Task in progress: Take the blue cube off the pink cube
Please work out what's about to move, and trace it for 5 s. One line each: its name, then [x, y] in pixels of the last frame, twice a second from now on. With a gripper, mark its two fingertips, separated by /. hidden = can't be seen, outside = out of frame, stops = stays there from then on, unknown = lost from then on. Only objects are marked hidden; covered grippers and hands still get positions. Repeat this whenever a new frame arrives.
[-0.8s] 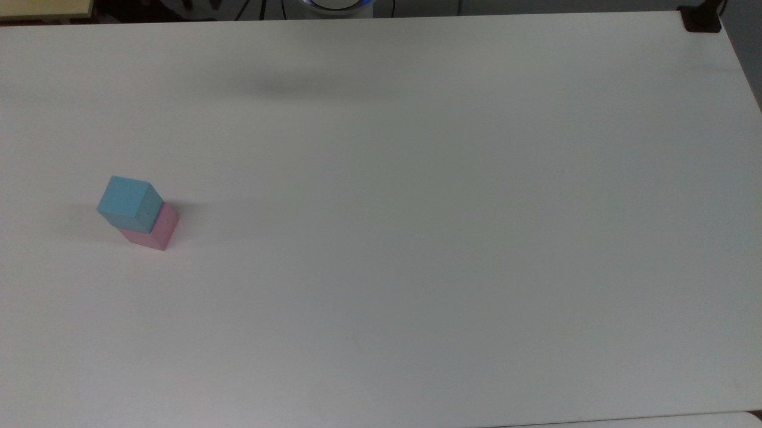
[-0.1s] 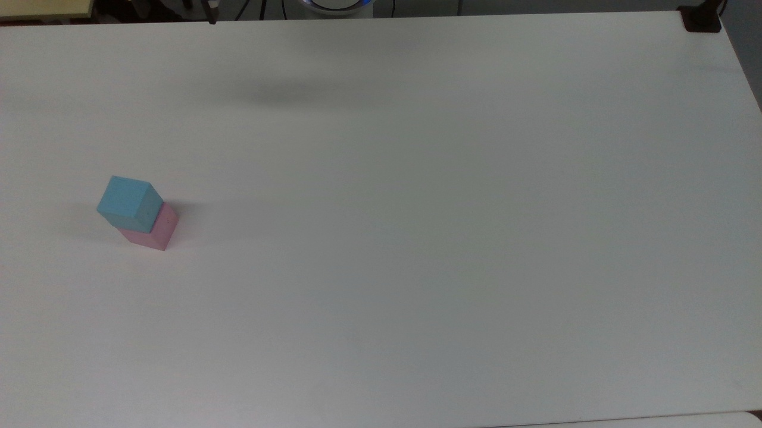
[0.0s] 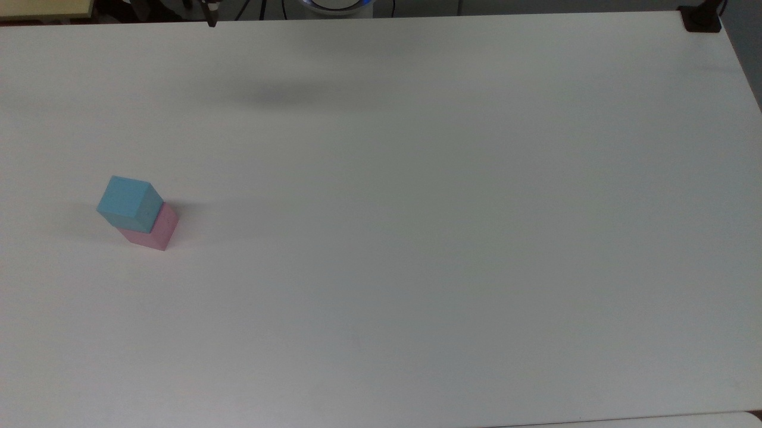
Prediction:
blue cube: [130, 204] [130, 204] [130, 204] [128, 204] [128, 205] [128, 207] [127, 208] [133, 210] [153, 212] [231, 229] [283, 241]
gripper: [147, 16]/[210, 23] [124, 63]/[186, 73] [78, 129]/[136, 145] [88, 177]/[142, 194] [95, 193]/[149, 209] [105, 199]/[159, 213] [102, 200]/[157, 215] [114, 208]/[151, 216] [132, 209]/[167, 215] [261, 236]/[294, 238] [266, 244]/[300, 247]

